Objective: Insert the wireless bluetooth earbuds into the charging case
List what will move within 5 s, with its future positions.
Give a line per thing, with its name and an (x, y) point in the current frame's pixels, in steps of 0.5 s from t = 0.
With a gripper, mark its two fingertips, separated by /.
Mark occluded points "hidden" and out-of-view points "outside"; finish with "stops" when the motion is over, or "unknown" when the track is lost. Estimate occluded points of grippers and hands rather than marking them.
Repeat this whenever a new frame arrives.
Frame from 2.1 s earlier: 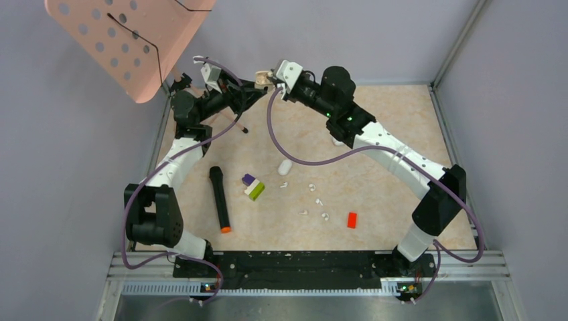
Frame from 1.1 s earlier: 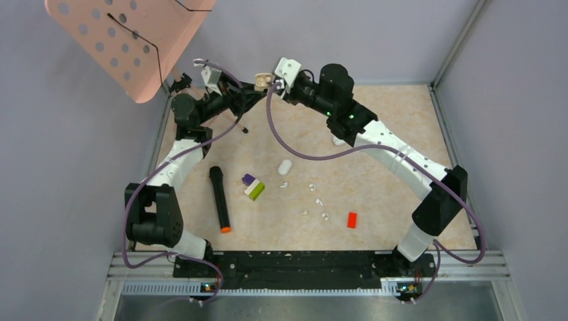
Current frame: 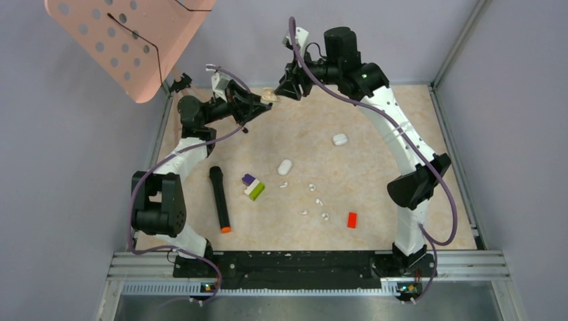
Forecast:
robot's left gripper: (269, 101)/(270, 105) (270, 103)/(271, 108) (270, 104)/(271, 108) (271, 102)/(273, 107) (271, 100)/(273, 107) (271, 101)/(274, 108) (272, 102)/(274, 108) (273, 104)/(275, 108) (271, 105)/(273, 108) (263, 106)/(265, 108) (258, 109)/(260, 112)
robot's right gripper: (275, 91)/(279, 83) (275, 95)/(278, 90) (275, 97)/(278, 92) (278, 93)/(278, 92) (277, 93)/(277, 92) (277, 92)/(278, 91) (276, 94)/(276, 93) (277, 96)/(279, 91) (291, 89)/(300, 74) (310, 159)/(313, 154) (310, 201)/(307, 194)

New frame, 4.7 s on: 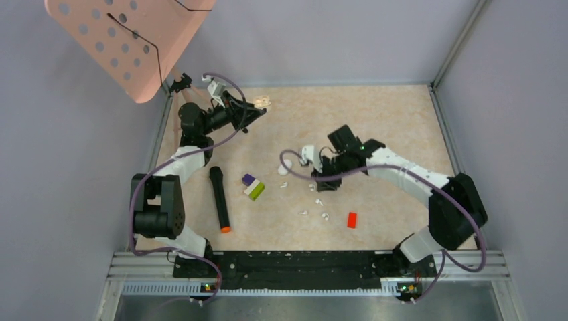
beige charging case: (262, 102) (260, 103) (257, 104) (255, 105) (255, 106) (254, 106) (254, 107) (256, 109) (262, 120) (269, 129) (275, 135)
beige earbud: (304, 212) (304, 212) (304, 212) (304, 212) (304, 212) (304, 212) hidden (297, 197) (298, 167) (291, 145) (284, 143)
robot's left gripper: (261, 108)/(263, 110) (256, 109)/(258, 111) (255, 111)/(257, 113) (255, 111)/(257, 113) (254, 113)/(257, 115) (254, 113)/(257, 115) (254, 114)/(257, 116) (255, 114)/(257, 116) (262, 125)/(263, 128) (270, 134)/(270, 139) (278, 141)/(278, 147)
robot's right gripper: (317, 190)/(317, 184) (307, 202)/(303, 195) (309, 209)/(303, 204) (308, 212)/(301, 207) (307, 213)/(301, 210) (308, 215)/(302, 211) (306, 216)/(301, 213) (304, 209)/(303, 209) (301, 168)/(300, 167) (291, 147)/(291, 147) (281, 143)/(282, 143)

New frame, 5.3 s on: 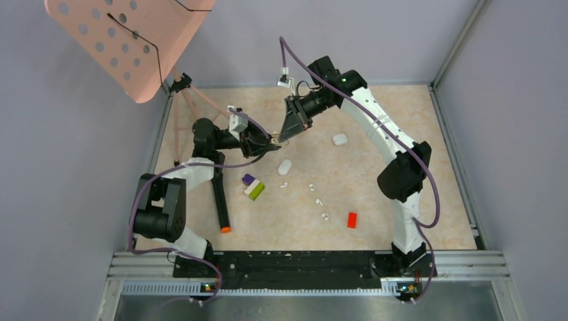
beige earbud: (279, 141) (278, 141) (278, 140) (277, 139) (277, 138) (275, 135) (273, 131) stops
robot's right gripper: (280, 141)/(280, 140) (279, 141)/(279, 140) (278, 140)/(278, 140) (278, 140)/(278, 140) (278, 139)/(279, 138) (277, 133)/(277, 133) (274, 129)/(275, 129) stops

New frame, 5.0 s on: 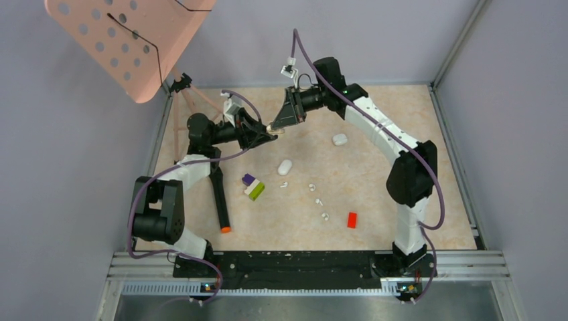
beige charging case: (275, 129) (275, 129) (275, 128) (274, 127) (274, 131) (278, 137) (276, 137) (270, 137) (264, 138) (261, 138) (259, 137)
beige earbud: (271, 129) (272, 128) (283, 146) (307, 195) (307, 195) (307, 195) (307, 195) (307, 195) (307, 195) hidden hidden
robot's left gripper: (274, 132)/(275, 136) (274, 132)/(274, 136) (274, 131)/(275, 134) (273, 130)/(274, 133) (273, 136)/(274, 138) (278, 141)/(279, 145) (278, 141)/(278, 144) (268, 140)/(269, 143) (263, 144)/(264, 146) stops
robot's right gripper: (272, 127)/(273, 126) (271, 122)/(273, 120) (270, 121)/(272, 116) (293, 126)/(297, 119) (286, 133)/(294, 121) (282, 131)/(289, 121) (282, 121)/(290, 111) (313, 166)/(315, 159) (316, 195)/(312, 186) (313, 198)/(306, 191) (313, 202)/(307, 195)

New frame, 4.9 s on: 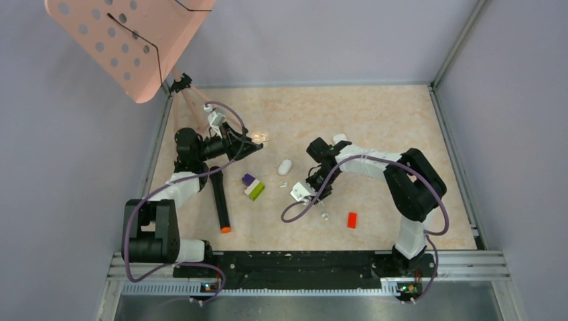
beige charging case: (259, 137) (259, 137) (259, 137) (267, 135) (276, 132) (282, 135) (288, 138) stops
robot's left gripper: (259, 143)/(260, 145) (259, 143)/(260, 145) (259, 143)/(260, 146) (264, 138)/(265, 142) (274, 136)/(275, 140) (282, 138)/(283, 143) (289, 141)/(289, 145) stops
robot's right gripper: (313, 202)/(307, 196) (312, 200)/(308, 195) (311, 199)/(310, 197) (297, 147)/(297, 145) (289, 136)/(289, 137) stops

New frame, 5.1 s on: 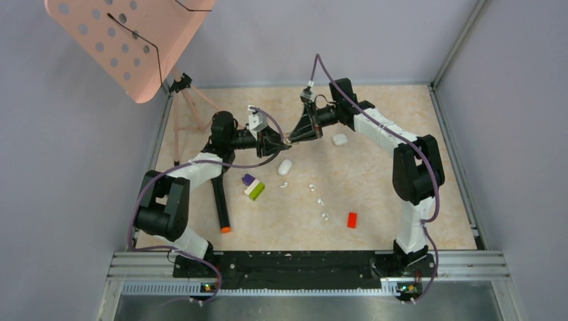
beige charging case: (288, 140) (288, 140) (288, 140) (288, 141) (288, 142) (288, 140) (282, 138) (270, 137) (262, 135) stops
beige earbud: (288, 141) (288, 141) (288, 142) (288, 142) (289, 143) (296, 170) (300, 189) hidden hidden hidden hidden
robot's left gripper: (289, 141)/(290, 146) (289, 140)/(290, 145) (288, 140)/(289, 145) (289, 140)/(290, 145) (289, 142)/(290, 147) (288, 141)/(290, 146) (281, 139)/(283, 143) (271, 141)/(274, 144) (262, 139)/(265, 142) stops
robot's right gripper: (289, 140)/(289, 141) (288, 140)/(289, 141) (288, 140)/(289, 141) (288, 140)/(289, 142) (288, 141)/(289, 143) (288, 139)/(289, 142) (310, 123)/(312, 123) (309, 186)/(309, 183) (302, 196)/(300, 189) stops

